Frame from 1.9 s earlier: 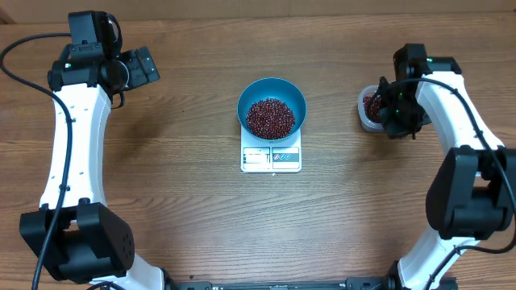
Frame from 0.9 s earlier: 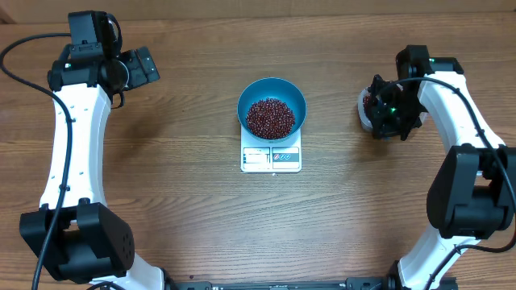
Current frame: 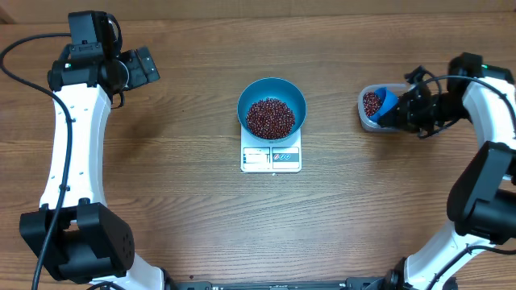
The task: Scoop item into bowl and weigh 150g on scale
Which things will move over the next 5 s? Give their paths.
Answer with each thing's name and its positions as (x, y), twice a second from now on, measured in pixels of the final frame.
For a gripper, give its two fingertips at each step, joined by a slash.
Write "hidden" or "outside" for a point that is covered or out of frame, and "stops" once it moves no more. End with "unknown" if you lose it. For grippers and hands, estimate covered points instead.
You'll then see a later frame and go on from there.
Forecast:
blue measuring scoop: (385, 106) (386, 106) (398, 103) (403, 103) (406, 101) (409, 96) (410, 87) (396, 77) (306, 82) (286, 89) (272, 84)
robot's right gripper: (380, 122)/(380, 122) (391, 117)/(391, 117) (409, 119)/(409, 119) (416, 119)/(416, 119) (416, 119)/(416, 119) (422, 113)/(422, 113) (422, 108)/(422, 108) (402, 101)/(402, 101) (326, 105)/(326, 105) (309, 106)/(309, 106) (294, 98)/(294, 98)

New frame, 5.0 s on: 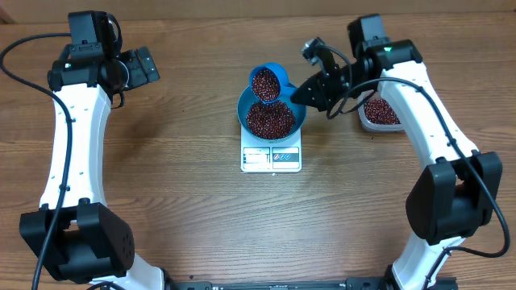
blue measuring scoop: (272, 84) (279, 87) (280, 87) (281, 85) (282, 81) (282, 79) (284, 76) (293, 69) (336, 68) (385, 87) hidden
robot's right gripper: (294, 98)/(294, 98) (299, 98)/(299, 98) (304, 96)/(304, 96) (300, 98)/(300, 98) (301, 92)/(301, 92) (302, 92)/(302, 92) (301, 90)/(301, 90) (311, 83)/(311, 83) (349, 80)/(349, 80) (400, 100)/(400, 100) (417, 107)/(417, 107)

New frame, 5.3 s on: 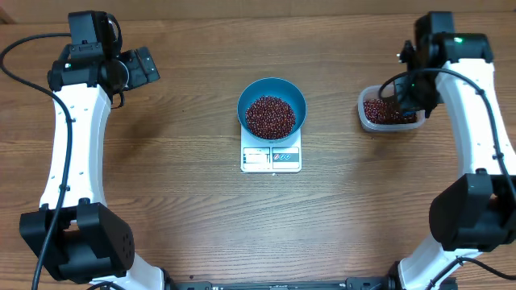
blue measuring scoop: hidden hidden hidden (272, 48) (272, 54) (272, 64) (276, 71) (277, 76) (271, 84) (269, 89) hidden
robot's right gripper: (413, 106)/(413, 106) (415, 99)/(415, 99) (395, 79)/(395, 79) (309, 54)/(309, 54) (287, 77)/(287, 77) (287, 78)/(287, 78) (293, 88)/(293, 88) (299, 93)/(299, 93) (291, 98)/(291, 98) (291, 101)/(291, 101) (289, 106)/(289, 106)

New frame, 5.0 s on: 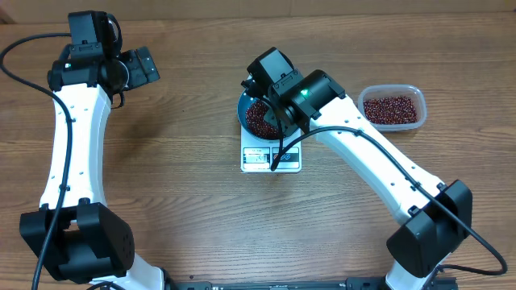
blue measuring scoop: hidden hidden hidden (262, 108) (264, 105) (267, 99) (270, 94) (270, 90) (272, 91) (276, 92) (278, 92)
robot's right gripper: (289, 106)/(289, 106) (286, 110)/(286, 110) (283, 121)/(283, 121) (280, 124)/(280, 124) (283, 121)/(283, 121) (282, 120)/(282, 120) (285, 109)/(285, 109) (284, 102)/(284, 102) (288, 105)/(288, 105) (295, 105)/(295, 105) (295, 105)/(295, 105)

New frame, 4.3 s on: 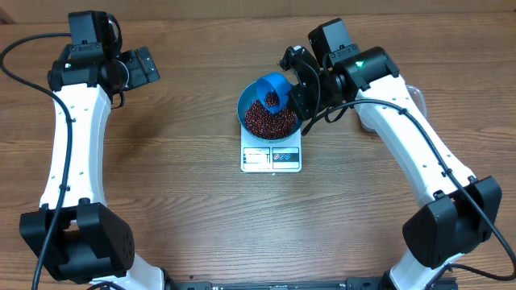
blue measuring scoop: (276, 93) (277, 92) (279, 91) (280, 89) (280, 88) (279, 87) (276, 84) (274, 85) (312, 69) (386, 73) (422, 84)
robot's right gripper: (292, 105)/(292, 105) (298, 104)/(298, 104) (296, 104)/(296, 104) (296, 102)/(296, 102) (296, 101)/(296, 101) (295, 101)/(295, 101) (291, 98)/(291, 98) (292, 101)/(292, 101) (308, 81)/(308, 81) (412, 88)/(412, 88) (433, 100)/(433, 100)

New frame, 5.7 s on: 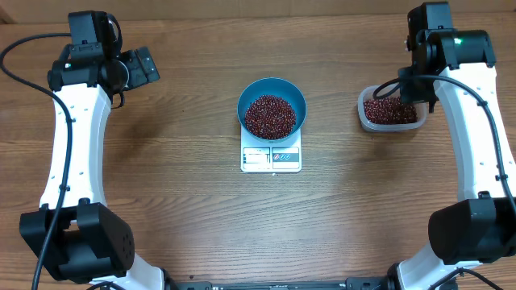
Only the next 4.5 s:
blue measuring scoop: hidden (319, 52) (273, 82) (270, 96) (269, 101) (265, 107) (267, 107) (268, 102) (273, 95) (281, 86)
robot's right gripper: (426, 93)/(426, 93) (324, 69)/(324, 69) (285, 98)/(285, 98) (289, 114)/(289, 114) (289, 118)/(289, 118) (280, 125)/(280, 125) (282, 120)/(282, 120) (288, 112)/(288, 112) (291, 96)/(291, 96) (302, 95)/(302, 95)

